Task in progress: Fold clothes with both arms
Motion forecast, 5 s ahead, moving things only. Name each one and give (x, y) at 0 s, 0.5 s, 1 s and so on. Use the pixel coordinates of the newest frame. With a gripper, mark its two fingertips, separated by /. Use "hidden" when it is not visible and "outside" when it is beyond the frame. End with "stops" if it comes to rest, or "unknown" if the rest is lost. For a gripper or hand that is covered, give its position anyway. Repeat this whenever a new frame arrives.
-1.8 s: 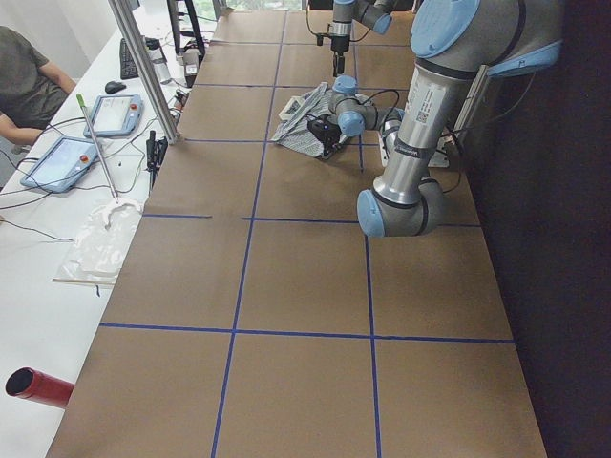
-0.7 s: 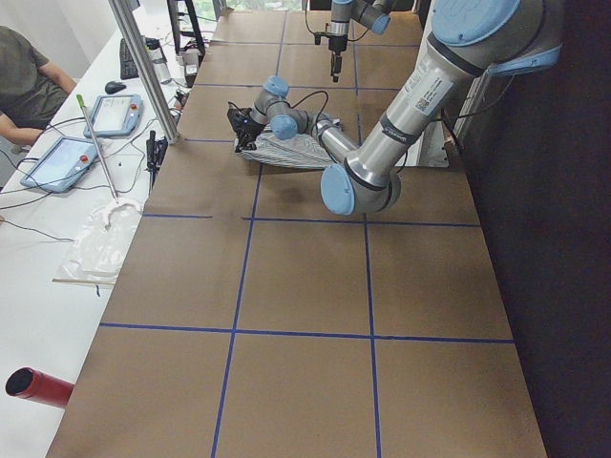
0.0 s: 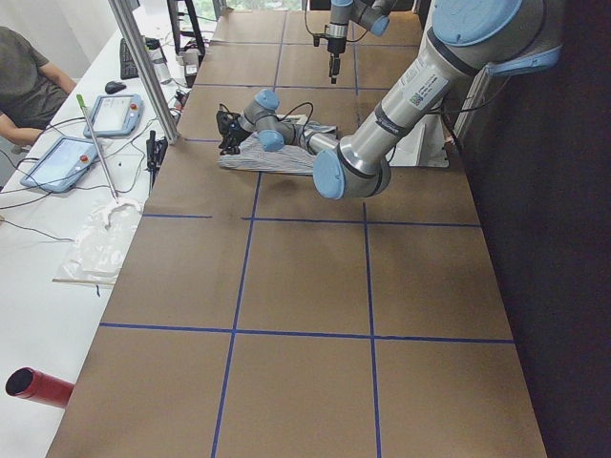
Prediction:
robot's left gripper: (222, 154)/(221, 151) (221, 158)/(219, 141) (234, 159)/(232, 140) (247, 166)/(247, 147) (246, 174)/(248, 154) (245, 175)/(246, 155) (245, 175)/(246, 156) (246, 175)/(246, 155) stops
robot's right gripper: (334, 85)/(332, 79) (331, 87)/(330, 80) (327, 99)/(326, 88) (327, 117)/(325, 104) (330, 131)/(326, 117) (331, 136)/(326, 121) (330, 133)/(325, 117) (326, 116)/(320, 100) (320, 102)/(314, 87) (315, 120)/(308, 106) (324, 127)/(319, 116)

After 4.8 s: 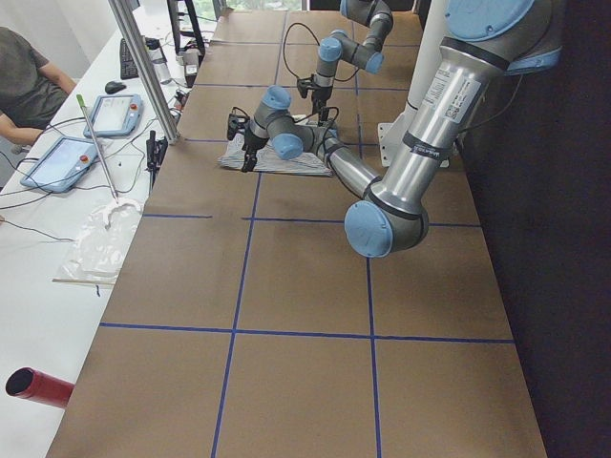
robot's right gripper: (320, 126)/(315, 114) (327, 125)/(324, 115) (330, 124)/(329, 117) (332, 123)/(332, 122) (332, 119)/(332, 119) (338, 117)/(338, 117) (334, 119)/(334, 110) (319, 122)/(318, 109) (310, 126)/(308, 111) stops

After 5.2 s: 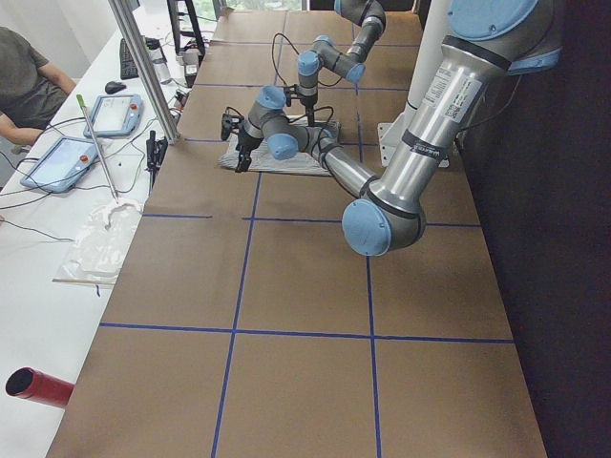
robot's left gripper: (238, 172)/(238, 152) (237, 171)/(238, 151) (237, 168)/(238, 147) (237, 167)/(238, 147) (238, 167)/(239, 146) (238, 167)/(239, 146) (239, 166)/(240, 146) (239, 165)/(239, 145) (250, 166)/(249, 145) (300, 165)/(292, 146) (329, 169)/(317, 154)
robot's right gripper: (312, 127)/(309, 112) (309, 121)/(306, 107) (303, 106)/(299, 91) (288, 109)/(285, 95) (278, 124)/(274, 108) (279, 126)/(276, 110) (277, 120)/(272, 104) (270, 106)/(265, 91) (271, 104)/(267, 90) (288, 98)/(287, 86) (295, 97)/(296, 86)

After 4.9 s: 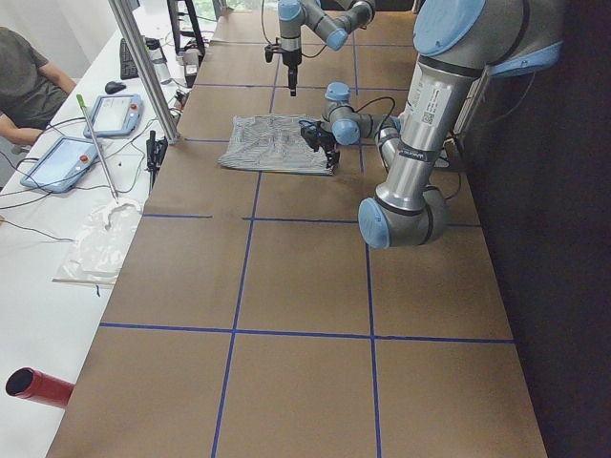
robot's left gripper: (328, 168)/(316, 153) (330, 174)/(319, 161) (330, 177)/(319, 165) (327, 175)/(321, 168) (324, 170)/(324, 169) (329, 174)/(321, 164) (336, 175)/(324, 161) (338, 174)/(329, 164) (333, 171)/(330, 168) (335, 173)/(330, 167) (339, 177)/(327, 164)

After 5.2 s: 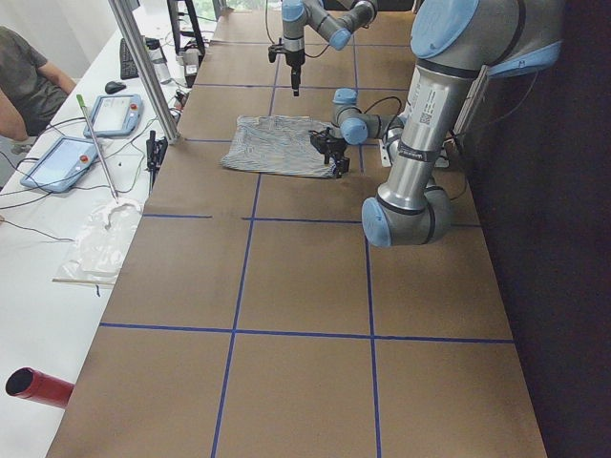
robot's left gripper: (338, 178)/(327, 165) (336, 178)/(327, 167) (331, 174)/(330, 173) (332, 168)/(331, 168) (334, 162)/(334, 162) stops
robot's right gripper: (298, 97)/(299, 86) (298, 97)/(299, 86) (298, 96)/(299, 85) (301, 95)/(303, 84) (318, 105)/(324, 94) (324, 124)/(337, 116) (324, 137)/(338, 128) (327, 137)/(342, 128) (330, 137)/(339, 131) (331, 137)/(338, 133) (334, 136)/(335, 135)

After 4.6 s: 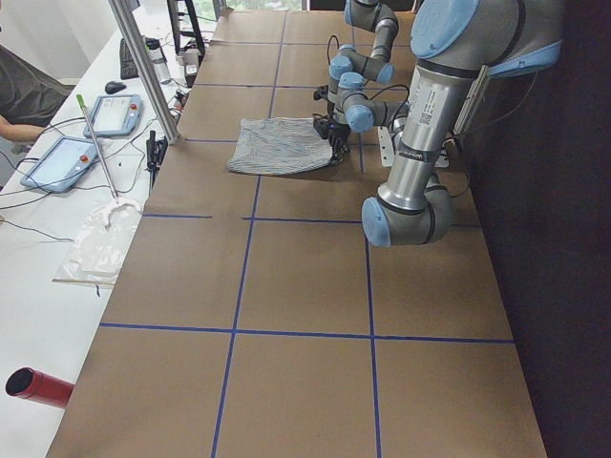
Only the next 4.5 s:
striped shirt: (285, 146) (286, 146) (289, 146) (293, 145) (289, 146) (285, 148) (282, 149) (277, 150) stops
robot's left gripper: (335, 160)/(334, 159) (335, 159)/(334, 159) (336, 156)/(336, 156) (347, 151)/(347, 150) (346, 149)/(345, 148) (327, 146)/(327, 145) (309, 147)/(309, 146) (290, 146)/(290, 145) (245, 160)/(243, 155) (244, 162)/(238, 144)
robot's right gripper: (333, 137)/(336, 134) (334, 135)/(335, 135) (336, 128)/(337, 128) (342, 128)/(342, 127) (334, 124)/(334, 124) (316, 120)/(317, 119) (300, 119)/(300, 119) (283, 121)/(284, 120) (250, 122)/(256, 120) (237, 112)/(252, 108)

